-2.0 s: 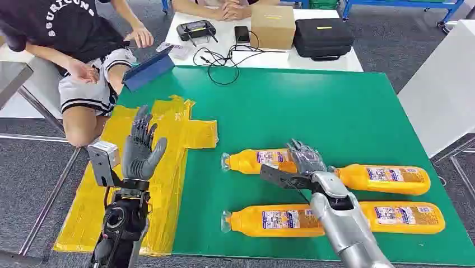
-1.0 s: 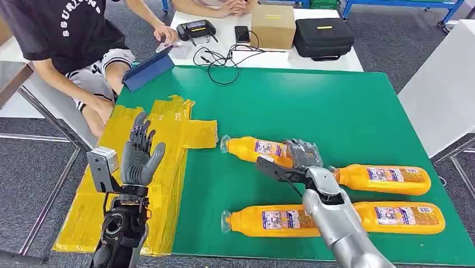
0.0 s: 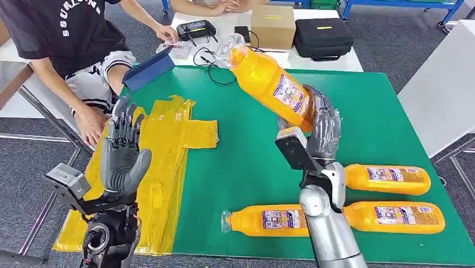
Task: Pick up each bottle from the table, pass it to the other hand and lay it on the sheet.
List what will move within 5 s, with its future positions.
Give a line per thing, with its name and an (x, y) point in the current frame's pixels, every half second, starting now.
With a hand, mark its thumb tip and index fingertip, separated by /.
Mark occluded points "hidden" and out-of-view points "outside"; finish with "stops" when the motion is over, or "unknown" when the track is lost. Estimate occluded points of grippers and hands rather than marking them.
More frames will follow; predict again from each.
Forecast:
orange juice bottle: (272, 89) (212, 99) (145, 131) (130, 137) (124, 143) (120, 144) (102, 133) (83, 140) (111, 144) (155, 172) (178, 193)
left robot hand: (147, 151)/(142, 115) (158, 146)/(158, 107) (161, 141)/(162, 104) (160, 149)/(162, 108) (154, 151)/(159, 121) (150, 153)/(154, 124) (135, 136)/(125, 121) (117, 141)/(104, 123) (118, 167)/(107, 127) (151, 194)/(154, 155) (174, 210)/(189, 178)
right robot hand: (281, 120)/(304, 86) (236, 130)/(250, 90) (186, 158)/(191, 113) (170, 162)/(169, 118) (163, 169)/(160, 125) (160, 172)/(157, 127) (183, 175)/(185, 117) (240, 157)/(266, 98) (250, 158)/(277, 99) (259, 158)/(281, 100) (263, 159)/(281, 101)
human hand on the left: (106, 122)/(98, 143) (101, 121)/(94, 139) (104, 113)/(99, 129) (104, 112)/(99, 127) (105, 115)/(99, 130) (105, 115)/(99, 130) (104, 113)/(99, 130) (105, 117)/(99, 130) stops
second person's left-side hand: (230, 1)/(238, 7) (228, 2)/(236, 7) (227, 2)/(235, 8) (229, 2)/(237, 8) (237, 2)/(246, 9) (236, 1)/(244, 7) (237, 2)/(246, 10) (239, 6)/(249, 12) stops

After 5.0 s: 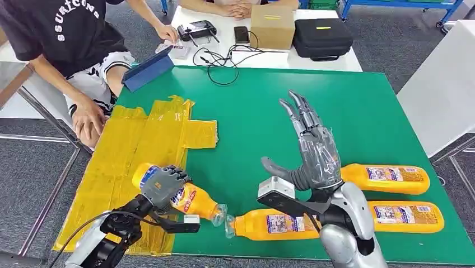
orange juice bottle: (178, 193) (193, 170) (206, 147) (200, 156) (201, 155) (202, 154) (202, 153) (202, 153) (202, 153) (198, 150) (146, 28)
orange juice bottle: (280, 224) (281, 223) (281, 223) (281, 223) (281, 223) (281, 223) (281, 218) (280, 216) (279, 215) (278, 212) (277, 175)
left robot hand: (174, 210)/(189, 178) (192, 195)/(200, 154) (189, 178)/(180, 138) (182, 165)/(168, 123) (177, 153)/(154, 112) (173, 146)/(143, 106) (175, 146)/(145, 107) (178, 147)/(148, 107) (180, 147)/(150, 107) (182, 145)/(151, 106) (174, 150)/(141, 110)
right robot hand: (263, 159)/(281, 101) (260, 163)/(277, 104) (257, 175)/(268, 118) (262, 224)/(246, 175) (284, 255)/(257, 208) (303, 246)/(296, 198) (306, 233)/(307, 187) (296, 230)/(296, 187) (288, 231)/(286, 189) (288, 229)/(286, 193) (289, 197)/(294, 163)
human hand on the left: (105, 119)/(99, 134) (105, 119)/(99, 134) (105, 119)/(99, 134) (100, 121)/(95, 133) (103, 120)/(98, 133) (104, 120)/(99, 133) (102, 119)/(97, 132) (75, 95)/(67, 103) (143, 106)/(140, 116) (177, 125)/(173, 140) (121, 29)/(155, 44)

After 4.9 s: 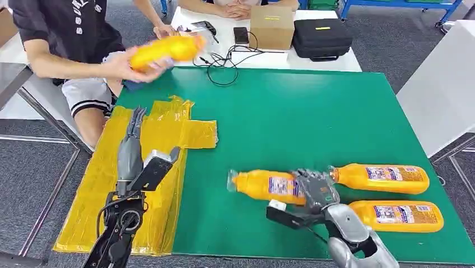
orange juice bottle: (169, 51) (149, 17) (194, 37) (220, 49) stops
orange juice bottle: (278, 187) (281, 146) (289, 118) (258, 107) (184, 120) (166, 134) (152, 145) (151, 148) (152, 149) (132, 146) (141, 158)
left robot hand: (177, 149)/(145, 109) (175, 158)/(147, 111) (181, 171)/(164, 109) (183, 177)/(171, 109) (179, 173)/(164, 108) (169, 163)/(162, 103) (161, 156)/(163, 103) (159, 156)/(164, 121) (159, 152)/(164, 128) (152, 144)/(137, 125) (176, 162)/(159, 138)
right robot hand: (291, 207)/(293, 173) (285, 171)/(301, 137) (280, 144)/(312, 112) (251, 135)/(284, 99) (197, 151)/(209, 104) (180, 164)/(189, 117) (166, 174)/(174, 129) (164, 177)/(173, 132) (164, 180)/(171, 132) (214, 174)/(232, 119) (276, 163)/(314, 107)
human hand on the left: (138, 50)/(166, 64) (135, 18)/(167, 31) (186, 35)/(206, 44) (196, 32)/(207, 38) (151, 9)/(156, 16) (130, 34)/(131, 42) (112, 54)/(111, 63) (110, 55)/(110, 63) stops

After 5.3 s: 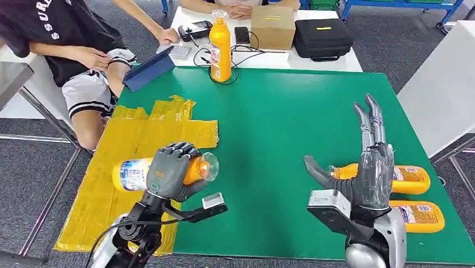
orange juice bottle: (163, 172) (191, 187) (199, 179) (208, 171) (213, 164) (216, 159) stops
left robot hand: (205, 182)/(199, 153) (227, 200)/(225, 174) (227, 201)/(226, 166) (227, 201)/(227, 158) (222, 200)/(223, 154) (205, 190)/(201, 151) (156, 156)/(131, 140) (135, 153)/(111, 142) stops
right robot hand: (307, 158)/(355, 104) (304, 151)/(350, 96) (299, 151)/(343, 95) (294, 150)/(335, 94) (291, 155)/(324, 100) (298, 163)/(319, 112) (330, 170)/(349, 132) (346, 171)/(367, 139) (358, 182)/(375, 149) (365, 182)/(384, 150) (367, 181)/(387, 148)
human hand on the left: (108, 56)/(108, 64) (108, 56)/(108, 64) (108, 56)/(109, 64) (108, 56)/(109, 64) (108, 56)/(109, 64) (109, 56)/(109, 64) (113, 57)/(111, 65) (120, 59)/(114, 66) (117, 57)/(112, 65) (114, 59)/(111, 67) (113, 59)/(110, 67)
second person's left-side hand: (239, 6)/(249, 13) (239, 6)/(249, 13) (239, 6)/(249, 13) (239, 6)/(249, 13) (239, 5)/(248, 12) (238, 3)/(247, 10) (236, 2)/(245, 8) (231, 4)/(237, 11) (214, 13)/(207, 21) (209, 13)/(197, 19) (215, 11)/(205, 17)
second person's right-side hand: (236, 4)/(229, 12) (236, 4)/(229, 12) (236, 4)/(229, 12) (236, 4)/(229, 12) (236, 3)/(229, 11) (236, 2)/(228, 9) (234, 1)/(227, 7) (234, 2)/(229, 9) (240, 6)/(242, 16) (261, 7)/(257, 15) (266, 9)/(260, 16)

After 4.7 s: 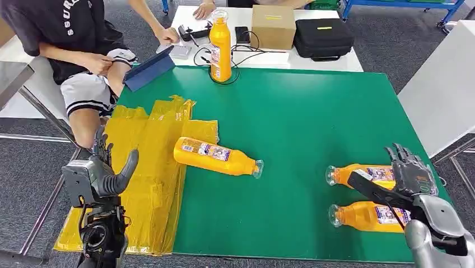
orange juice bottle: (217, 156) (217, 156) (217, 156) (217, 156) (217, 156) (210, 138) (188, 85) (165, 36) (186, 48) (196, 56) (197, 56)
left robot hand: (135, 152)/(111, 144) (135, 152)/(112, 144) (136, 152)/(113, 145) (137, 153)/(113, 148) (133, 154)/(110, 150) (129, 154)/(107, 151) (128, 153)/(106, 150) (129, 153)/(107, 149) (127, 154)/(105, 151) (126, 155)/(104, 153) (124, 155)/(102, 155)
right robot hand: (367, 181)/(387, 148) (368, 181)/(387, 148) (371, 181)/(389, 149) (365, 179)/(382, 143) (372, 194)/(388, 153) (385, 208)/(400, 165) (395, 206)/(411, 169) (397, 212)/(409, 178) (393, 225)/(400, 190) (391, 226)/(396, 188) (390, 225)/(395, 187)
human hand on the left: (114, 59)/(111, 67) (112, 60)/(110, 67) (110, 63)/(108, 70) (104, 67)/(102, 74) (142, 85)/(140, 96) (172, 91)/(173, 108) (160, 69)/(171, 94) (154, 37)/(176, 56) (183, 41)/(199, 52) (192, 46)/(206, 58) (139, 30)/(146, 38)
second person's left-side hand: (210, 13)/(200, 19) (217, 10)/(208, 16) (226, 5)/(220, 10) (236, 2)/(232, 7) stops
second person's right-side hand: (263, 7)/(258, 15) (267, 9)/(260, 16) (263, 9)/(257, 16) (254, 9)/(249, 16) (250, 9)/(246, 17) (250, 9)/(246, 17) (250, 9)/(246, 17) (250, 9)/(245, 17) (249, 9)/(245, 18) (249, 10)/(245, 19) outside

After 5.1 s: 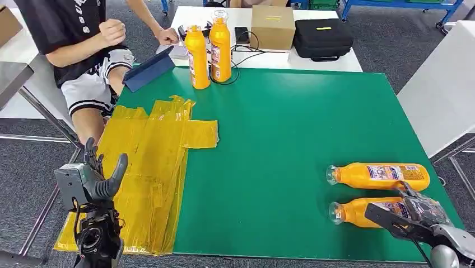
orange juice bottle: (387, 212) (385, 207) (385, 207) (384, 208) (374, 204) (358, 196) (341, 185) (318, 160) (273, 138) (229, 117) (185, 122)
left robot hand: (124, 155)/(102, 155) (122, 156)/(100, 156) (121, 156)/(99, 157) (120, 157)/(98, 157) (117, 158)/(95, 158) (113, 159)/(91, 159) (111, 159)/(89, 158) (122, 155)/(99, 150) (146, 160)/(130, 135) (170, 164)/(161, 120) (171, 160)/(167, 111)
right robot hand: (390, 224)/(395, 188) (388, 222)/(393, 192) (388, 221)/(393, 192) (380, 223)/(383, 191) (367, 219)/(369, 187) (351, 210)/(351, 179) (334, 199)/(333, 168) (315, 177)/(313, 141) (270, 158)/(274, 118) (226, 139)/(235, 96) (190, 147)/(191, 100)
human hand on the left: (120, 24)/(124, 30) (123, 70)/(121, 78) (120, 89)/(120, 99) (119, 100)/(118, 109) (118, 105)/(116, 114) (117, 107)/(115, 115) stops

